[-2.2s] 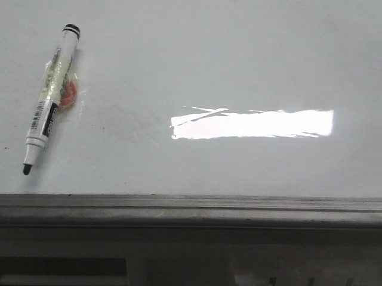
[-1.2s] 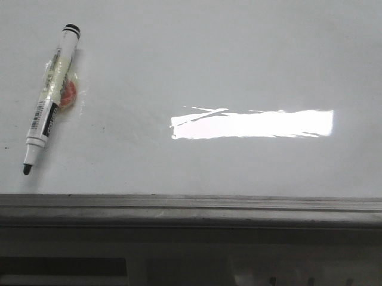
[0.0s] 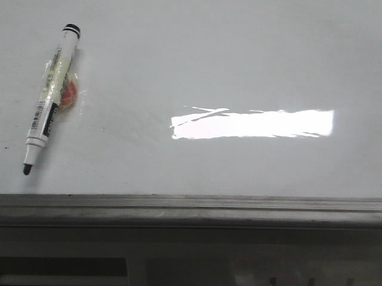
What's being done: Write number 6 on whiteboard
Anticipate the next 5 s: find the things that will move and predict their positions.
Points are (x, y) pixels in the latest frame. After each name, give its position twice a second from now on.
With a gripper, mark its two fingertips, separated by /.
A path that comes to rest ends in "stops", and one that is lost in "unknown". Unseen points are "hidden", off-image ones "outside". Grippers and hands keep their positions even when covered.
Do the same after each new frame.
white marker with taped red magnet: (51, 97) (51, 97) (51, 97) (51, 97) (54, 97) (58, 97) (68, 92) (91, 81) (113, 69) (125, 66) (135, 65)
left gripper: outside outside outside outside outside outside (78, 127)/(70, 117) (88, 122)/(79, 108) (98, 118)/(88, 98) (102, 115)/(90, 86) (104, 112)/(90, 73)
right gripper: outside outside outside outside outside outside outside outside (246, 25)/(283, 30) (216, 19)/(257, 22) (179, 11)/(225, 13)

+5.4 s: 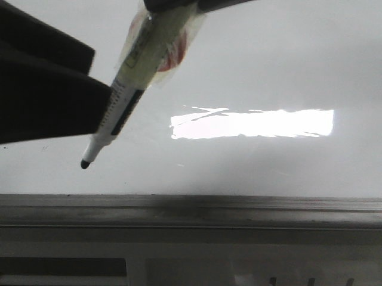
white marker with taped red magnet: (143, 64) (149, 21) (130, 9) (118, 29) (108, 52) (52, 68) (34, 71) (38, 73) (37, 81) (36, 90) (35, 96)
left gripper: (106, 110)/(91, 62) outside outside outside outside outside (60, 139)/(41, 111) (58, 139)/(48, 121) (57, 136)/(33, 95) (56, 133)/(17, 69) (56, 131)/(7, 54)
right gripper: (149, 5)/(199, 6) outside outside outside (101, 20)/(133, 21) (41, 24)/(82, 25) (20, 26)/(66, 27) (24, 24)/(72, 24) (34, 20)/(97, 25) (44, 15)/(122, 27) (50, 12)/(137, 27)

